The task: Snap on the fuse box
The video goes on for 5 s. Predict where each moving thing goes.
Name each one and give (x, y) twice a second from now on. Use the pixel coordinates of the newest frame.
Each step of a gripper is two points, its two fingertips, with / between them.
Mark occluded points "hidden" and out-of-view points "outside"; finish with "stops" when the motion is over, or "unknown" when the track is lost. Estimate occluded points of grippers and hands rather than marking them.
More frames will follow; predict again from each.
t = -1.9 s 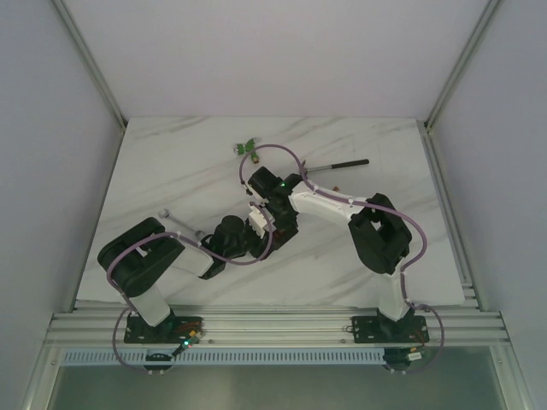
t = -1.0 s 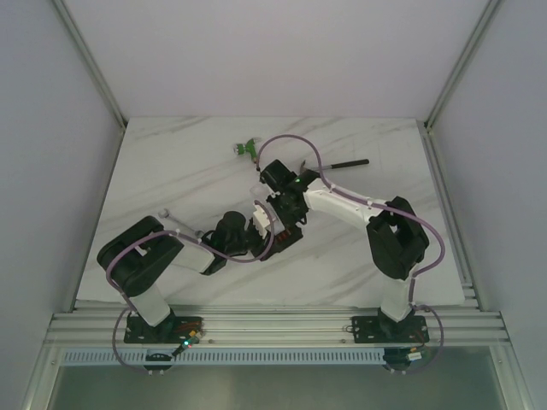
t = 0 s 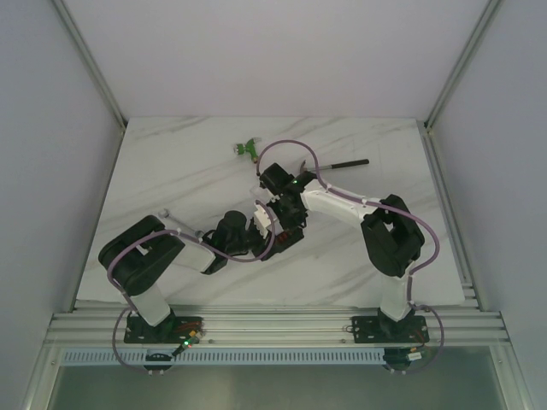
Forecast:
black fuse box: (287, 239) (287, 240) (286, 240) (286, 240) (283, 239) (279, 237) (275, 235) stops
robot's left gripper: (275, 236)/(283, 248) (273, 237)/(281, 248) (273, 237)/(282, 248) (273, 237)/(281, 248) (265, 237)/(276, 250) (249, 231)/(266, 245) (240, 227)/(261, 239) (229, 218)/(252, 224) (234, 213)/(256, 218) (238, 212)/(260, 216) (239, 213)/(261, 217)
robot's right gripper: (289, 231)/(289, 231) (288, 234)/(288, 234) (288, 235)/(288, 235) (288, 235)/(288, 235) (288, 237)/(296, 232) (318, 209)/(333, 205) (325, 201)/(342, 199) (321, 200)/(337, 199) (317, 201)/(329, 200) (320, 203)/(334, 201) (322, 203)/(336, 197)

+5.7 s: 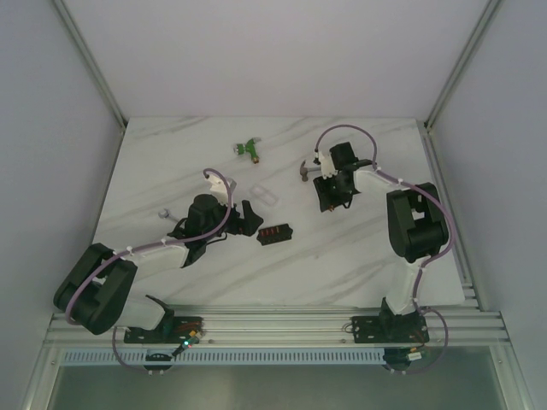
small orange fuse: (331, 209) (330, 210) (329, 210) (329, 209) (328, 210) (327, 210) (327, 210) (325, 209) (320, 206) (306, 198) (301, 197)
robot's left gripper: (240, 214)/(262, 219) (241, 214)/(262, 219) (242, 215)/(263, 220) (242, 215)/(263, 220) (243, 215)/(264, 221) (243, 216)/(264, 222) (244, 216)/(264, 222) (247, 213)/(266, 219) (266, 210)/(283, 218) (286, 201)/(296, 206) (294, 197)/(300, 199)
robot's right gripper: (322, 210)/(333, 206) (321, 211)/(332, 207) (324, 209)/(333, 207) (324, 209)/(331, 206) (323, 208)/(330, 206) (323, 210)/(330, 208) (324, 210)/(331, 208) (324, 210)/(329, 208) (317, 200)/(322, 200) (305, 193)/(310, 193) (300, 190)/(305, 191)

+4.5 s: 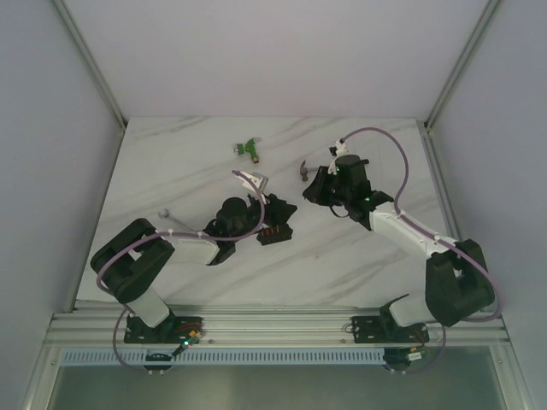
small orange fuse: (305, 198) (301, 197) (298, 196) (298, 196) (298, 198) (297, 204) (298, 213) (298, 214) (298, 216) (297, 218) (293, 218)
robot's left gripper: (286, 202)/(296, 206) (294, 196)/(300, 199) (298, 195)/(301, 196) (298, 197)/(298, 197) (299, 200)/(299, 200) (296, 206)/(296, 206) (297, 216)/(297, 216) (299, 217)/(299, 217) (300, 219)/(300, 219) (300, 220)/(300, 220) (275, 216)/(285, 233)
robot's right gripper: (305, 193)/(310, 193) (300, 190)/(304, 191) (297, 191)/(301, 192) (297, 193)/(300, 193) (299, 189)/(306, 189) (301, 202)/(307, 195) (299, 214)/(301, 207) (299, 217)/(299, 212) (299, 218)/(299, 215) (299, 218)/(299, 217) (295, 215)/(295, 215)

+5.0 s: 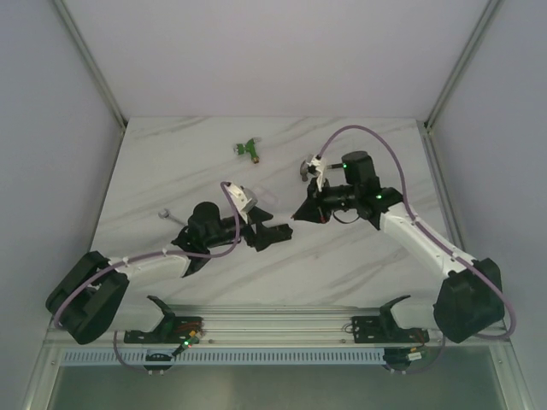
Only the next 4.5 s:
robot's left gripper: (273, 216)/(284, 233) (257, 220)/(272, 234) (265, 229)/(277, 242) (265, 233)/(277, 245) stops
robot's right gripper: (294, 216)/(294, 215) (288, 217)/(289, 216) (284, 220)/(285, 219) (284, 220)/(285, 219) (284, 220)/(285, 220) (283, 224)/(284, 224) stops

